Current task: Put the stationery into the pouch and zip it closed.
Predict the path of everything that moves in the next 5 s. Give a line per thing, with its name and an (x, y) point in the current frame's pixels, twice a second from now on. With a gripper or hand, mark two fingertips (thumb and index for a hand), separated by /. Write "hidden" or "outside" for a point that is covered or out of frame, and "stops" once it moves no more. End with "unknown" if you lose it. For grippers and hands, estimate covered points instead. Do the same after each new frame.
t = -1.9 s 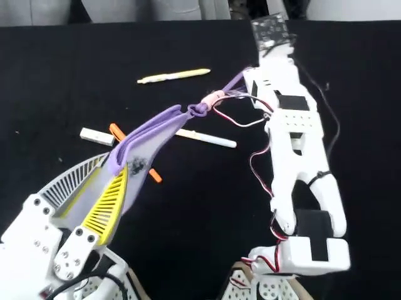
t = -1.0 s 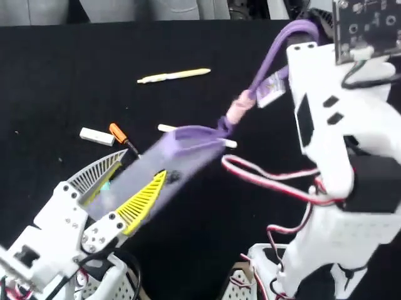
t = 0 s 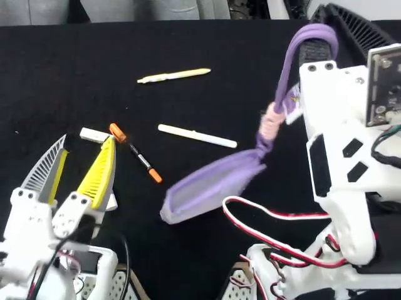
purple mesh pouch: (212, 186) (215, 197) (215, 198) (215, 198) (215, 198) (215, 198) (215, 198) (215, 198) (215, 198) (215, 199) (216, 202)
orange and black marker: (136, 153) (136, 153) (136, 153) (136, 153) (136, 153) (136, 153) (136, 152) (134, 143) (128, 110) (127, 95) (134, 108)
left gripper: (66, 134)/(113, 136) (66, 123)/(99, 114) (75, 112)/(103, 103) (83, 126)/(107, 124) (85, 129)/(105, 128) (93, 131)/(108, 129) (105, 130)/(116, 128) (114, 121)/(122, 118) (107, 81)/(117, 78) (98, 56)/(114, 49) (92, 88)/(112, 83)
right gripper: (321, 6)/(330, 4) (318, 12)/(327, 9) (318, 12)/(327, 9) (319, 11)/(327, 9) (318, 12)/(327, 9) (318, 12)/(327, 9) (318, 12)/(327, 9) (318, 12)/(327, 9) (318, 12)/(327, 9) (315, 12)/(324, 10) (303, 14)/(311, 11)

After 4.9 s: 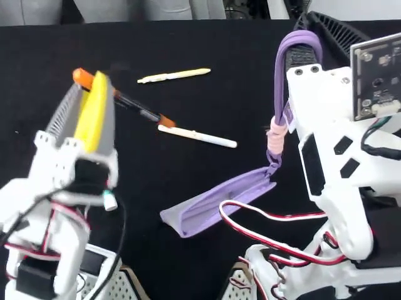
purple mesh pouch: (216, 202) (216, 203) (216, 202) (216, 202) (217, 207) (219, 206) (221, 207) (222, 207) (218, 194) (202, 174) (212, 188)
orange and black marker: (124, 98) (172, 149) (176, 156) (152, 157) (177, 181) (167, 182) (176, 187) (184, 192) (205, 186) (195, 172) (207, 194)
left gripper: (80, 80)/(100, 72) (139, 121)/(160, 126) (154, 132)/(175, 141) (120, 134)/(142, 149) (157, 156)/(174, 172) (133, 151)/(149, 167) (146, 154)/(162, 172) (160, 157)/(175, 177) (198, 159)/(213, 176) (192, 145)/(211, 161) (163, 134)/(194, 155)
right gripper: (303, 14)/(311, 11) (300, 11)/(308, 9) (296, 5)/(304, 2) (296, 5)/(304, 2) (292, 2)/(300, 0) (290, 1)/(298, 0) (280, 3)/(289, 1) (271, 5)/(279, 1) (270, 2)/(278, 0) (296, 0)/(304, 0) (296, 0)/(304, 0)

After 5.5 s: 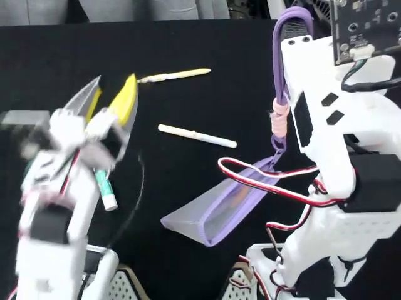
yellow pen: (174, 76) (174, 76) (174, 76) (174, 76) (173, 75) (160, 81) (140, 91) (126, 98) (139, 94) (161, 116) (206, 188)
left gripper: (101, 76)/(134, 74) (118, 67)/(138, 59) (124, 76)/(139, 63) (133, 85)/(140, 65) (136, 85)/(140, 73) (124, 83)/(129, 76) (104, 81)/(109, 75) (87, 74)/(93, 70) (83, 48)/(93, 43) (100, 49)/(113, 45) (183, 111)/(196, 116)
human hand: outside outside (70, 269)/(105, 277) (93, 276)/(120, 287) outside outside outside outside outside outside outside

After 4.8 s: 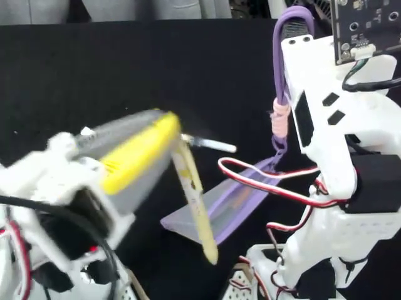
yellow pen: (193, 191) (226, 184) (226, 184) (211, 176) (203, 172) (215, 187) (214, 206) (209, 220) stops
left gripper: (159, 110)/(174, 114) (219, 113)/(229, 119) (206, 126)/(216, 134) (183, 126)/(193, 136) (170, 129)/(181, 139) (205, 145)/(215, 155) (224, 161)/(237, 179) (175, 134)/(199, 152) (111, 73)/(134, 64) (129, 91)/(145, 78) (154, 122)/(169, 109)

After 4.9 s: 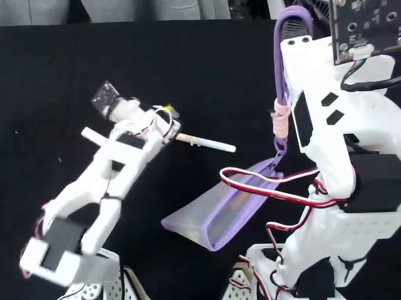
purple mesh pouch: (221, 207) (221, 207) (221, 207) (221, 207) (221, 207) (221, 207) (221, 207) (221, 207) (222, 207) (219, 200) (213, 190)
orange and black marker: (225, 212) (225, 212) (225, 212) (225, 212) (225, 212) (225, 212) (225, 212) (225, 212) (225, 212) hidden (213, 196)
pastel peach and blue pen: (196, 141) (196, 141) (196, 141) (194, 143) (183, 130) (166, 84) (175, 86) (201, 145) (223, 178) (224, 178) (205, 180)
left gripper: (154, 119)/(170, 107) (157, 132)/(168, 116) (160, 135)/(168, 123) (161, 131)/(168, 124) (150, 113)/(157, 106) (126, 57)/(134, 49) (137, 33)/(153, 28) (181, 79)/(205, 82) (222, 114)/(242, 120) (228, 122)/(246, 131) (209, 138)/(229, 156)

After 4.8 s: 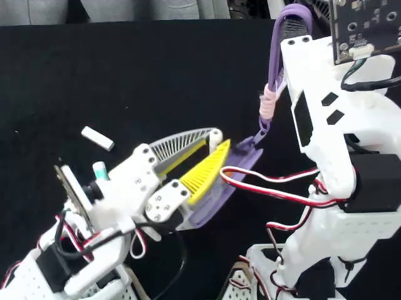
purple mesh pouch: (212, 187) (215, 194) (227, 189) (224, 183) (208, 178) (208, 178) (208, 180) (212, 182) (220, 166) (228, 149) (235, 136)
orange and black marker: (211, 196) (215, 197) (206, 197) (207, 199) (216, 203) (216, 203) (217, 204) (219, 206) hidden hidden hidden
yellow pen: hidden hidden hidden (220, 211) (208, 199) (209, 200) (210, 201) (211, 202) hidden hidden hidden
pastel peach and blue pen: (206, 174) (205, 189) (216, 197) (217, 199) (209, 196) (209, 197) (210, 197) (212, 199) hidden hidden hidden
left gripper: (213, 128)/(230, 140) (202, 153)/(227, 179) (146, 123)/(178, 139) (97, 110)/(129, 111) (73, 121)/(97, 113) (72, 126)/(88, 129) (71, 130)/(82, 142) (73, 132)/(82, 144) (76, 131)/(81, 143) (78, 129)/(80, 143) (80, 128)/(79, 142)
right gripper: (296, 0)/(304, 0) (296, 0)/(304, 0) (296, 0)/(304, 0) (281, 3)/(289, 2) (258, 9)/(266, 5) (256, 12)/(263, 8) (258, 16)/(266, 12) (276, 24)/(286, 21) (292, 15)/(312, 13) (308, 7)/(337, 6) (321, 0)/(357, 0)

